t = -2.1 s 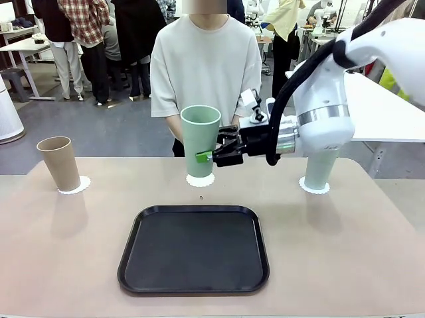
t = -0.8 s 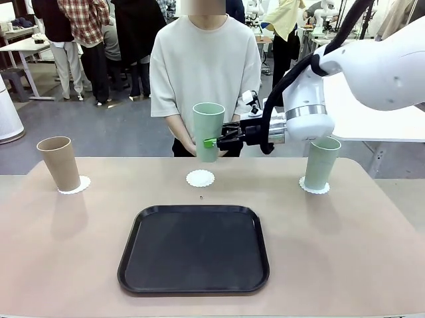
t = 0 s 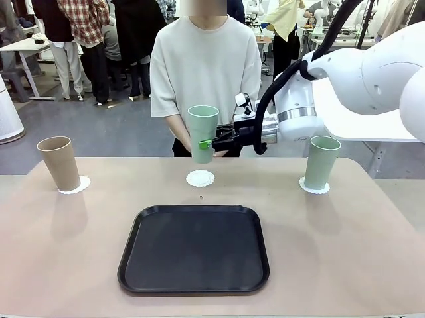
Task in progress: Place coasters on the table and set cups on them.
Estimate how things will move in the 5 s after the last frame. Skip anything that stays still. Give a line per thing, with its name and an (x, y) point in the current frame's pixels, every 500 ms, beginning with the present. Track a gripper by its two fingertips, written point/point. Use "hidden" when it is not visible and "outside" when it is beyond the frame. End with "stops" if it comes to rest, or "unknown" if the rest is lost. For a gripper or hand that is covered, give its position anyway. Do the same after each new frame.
light green cup: (203, 133) (197, 139) (197, 141) (197, 148) (198, 150) (198, 153) (198, 155) (198, 157) stops
robot's right gripper: (202, 138)/(200, 146) (196, 141)/(194, 150) (196, 145)/(195, 154) (196, 150)/(195, 160) (197, 153)/(197, 162) (197, 155)/(198, 165) (197, 157)/(198, 166) (198, 159)/(199, 168) (198, 159)/(199, 169) (198, 161)/(199, 171) (201, 165)/(202, 174)

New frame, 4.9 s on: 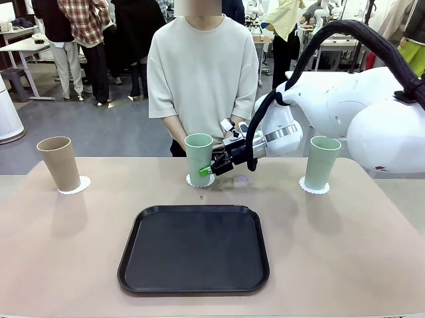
robot's right gripper: (200, 164)/(201, 174) (206, 168)/(207, 177) (222, 167)/(221, 177) (255, 149)/(249, 163) (269, 133)/(260, 151) (267, 137)/(257, 154) (266, 136)/(257, 153) (292, 147)/(271, 158) (344, 174)/(318, 174) (371, 147)/(369, 135) (388, 139)/(401, 124)

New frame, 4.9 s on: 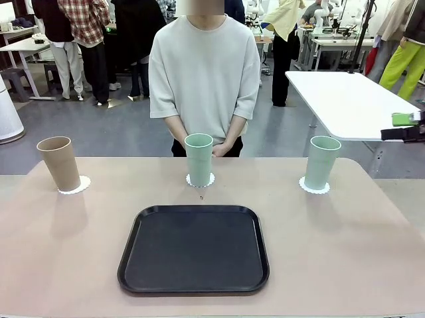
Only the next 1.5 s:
robot's right gripper: (386, 136)/(398, 121) (386, 141)/(398, 125) (400, 163)/(410, 135) (420, 156)/outside

